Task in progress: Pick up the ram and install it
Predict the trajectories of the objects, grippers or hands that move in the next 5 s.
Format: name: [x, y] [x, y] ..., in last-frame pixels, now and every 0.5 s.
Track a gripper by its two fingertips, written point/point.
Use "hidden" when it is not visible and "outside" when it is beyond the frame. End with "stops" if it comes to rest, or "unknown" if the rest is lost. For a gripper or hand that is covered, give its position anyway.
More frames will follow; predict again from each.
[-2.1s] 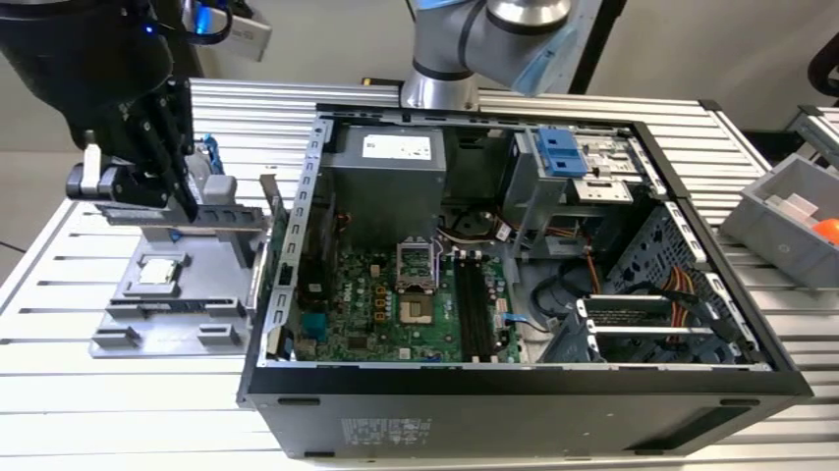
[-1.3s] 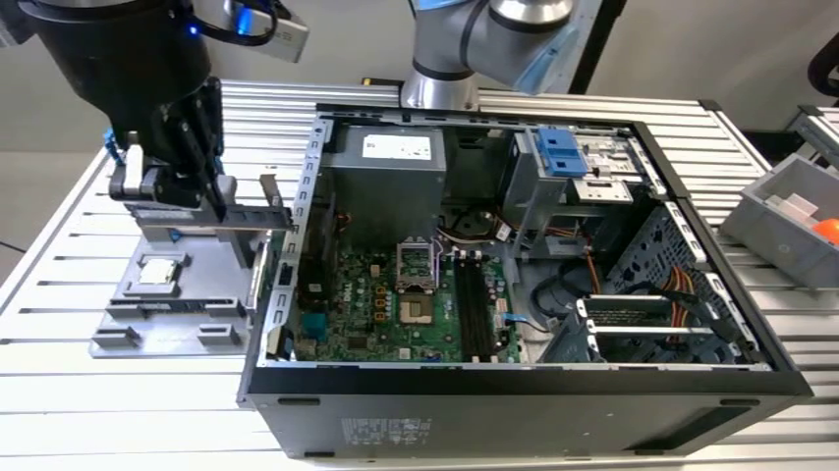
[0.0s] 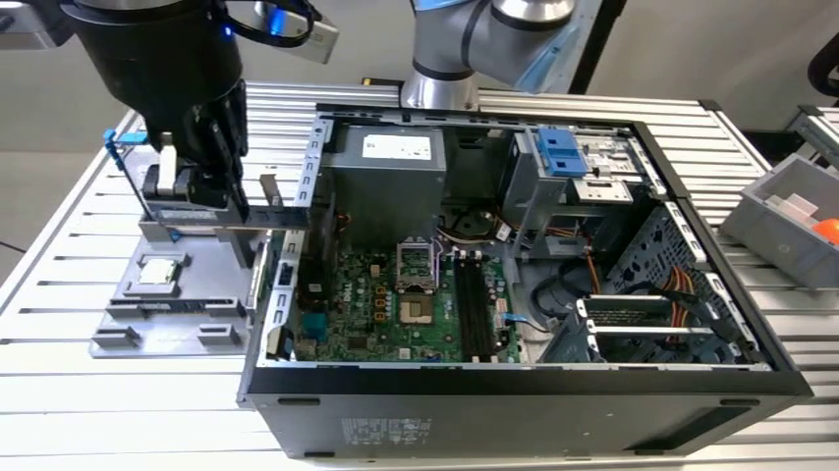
RAM stick: [227, 218] [236, 218] [244, 217] [250, 217] [257, 217] [263, 217] [270, 217] [277, 217] [283, 217] [290, 217] [296, 217]
gripper: [236, 218]/[236, 218] [242, 218]/[242, 218] [248, 218]/[248, 218] [255, 218]/[255, 218] [261, 218]/[261, 218] [268, 218]/[268, 218] [274, 219]/[274, 219] [281, 219]/[281, 219] [287, 219]/[287, 219] [293, 219]/[293, 219] [299, 219]/[299, 219]

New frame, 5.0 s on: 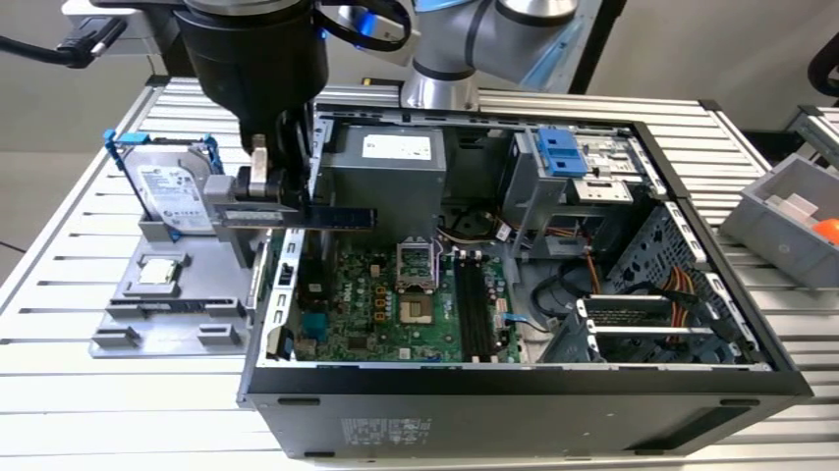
RAM stick: [296, 217] [303, 217] [310, 217] [317, 217] [324, 217] [332, 217] [338, 217] [345, 217] [351, 217] [357, 217] [363, 217]
gripper: [299, 219]/[299, 219] [304, 219]/[304, 219] [311, 219]/[311, 219] [318, 219]/[318, 219] [326, 219]/[326, 219] [333, 219]/[333, 219] [340, 219]/[340, 219] [346, 219]/[346, 219] [353, 219]/[353, 219] [359, 220]/[359, 220] [367, 220]/[367, 220]

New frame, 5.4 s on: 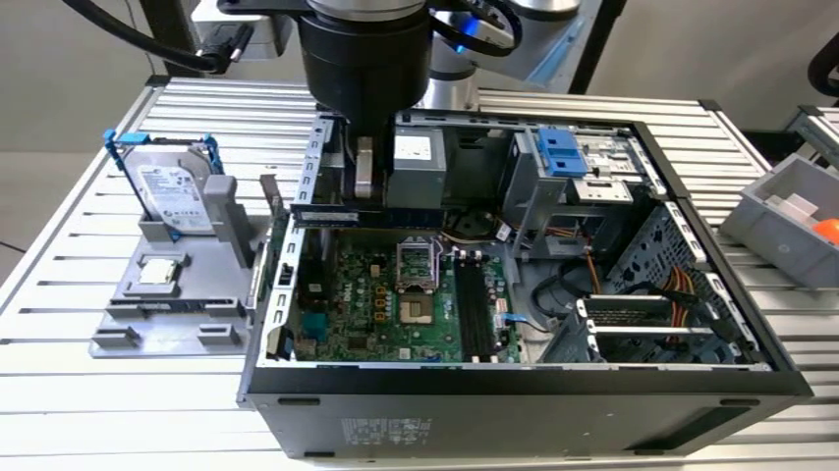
RAM stick: [368, 217] [376, 217] [383, 217] [390, 217] [397, 217] [405, 217] [412, 217] [420, 217] [428, 215] [433, 213] [436, 210]
gripper: [372, 220]/[372, 220] [378, 220]/[378, 220] [384, 220]/[384, 220] [392, 220]/[392, 220] [400, 220]/[400, 220] [406, 220]/[406, 220] [415, 220]/[415, 220] [423, 219]/[423, 219] [430, 218]/[430, 218] [434, 215]/[434, 215] [437, 214]/[437, 214]

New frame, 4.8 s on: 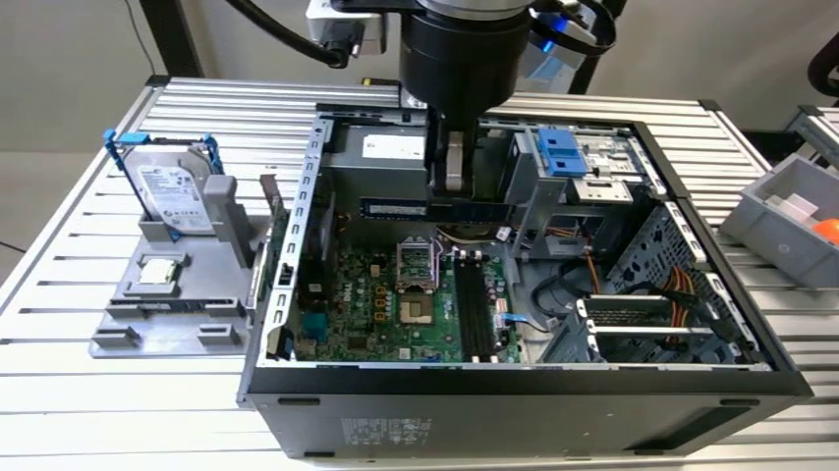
RAM stick: [435, 211] [438, 209] [445, 209] [455, 209] [464, 208] [472, 207] [480, 205] [488, 201] [495, 200] [500, 199] [505, 198]
gripper: [436, 214]/[436, 214] [439, 213]/[439, 213] [446, 213]/[446, 213] [454, 212]/[454, 212] [463, 211]/[463, 211] [472, 209]/[472, 209] [481, 206]/[481, 206] [488, 204]/[488, 204] [494, 202]/[494, 202] [500, 200]/[500, 200] [508, 201]/[508, 201]

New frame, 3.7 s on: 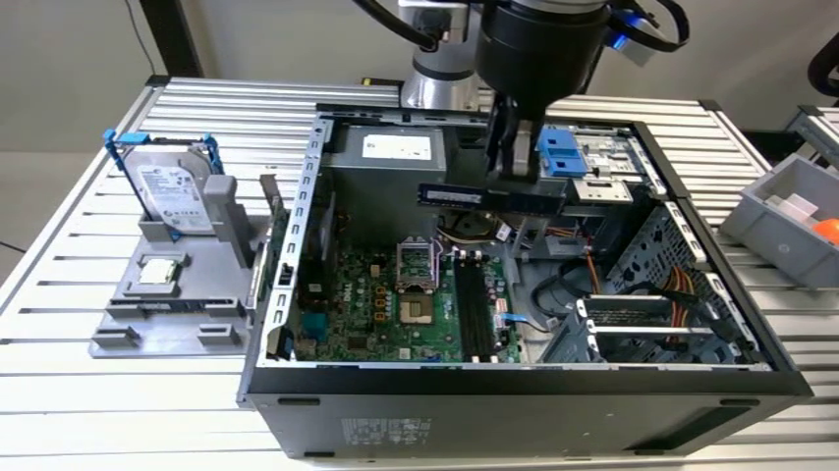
RAM stick: [492, 200] [497, 200] [502, 199] [507, 198] stops
gripper: [490, 203]/[490, 203] [497, 201]/[497, 201] [503, 200]/[503, 200] [510, 201]/[510, 201] stops

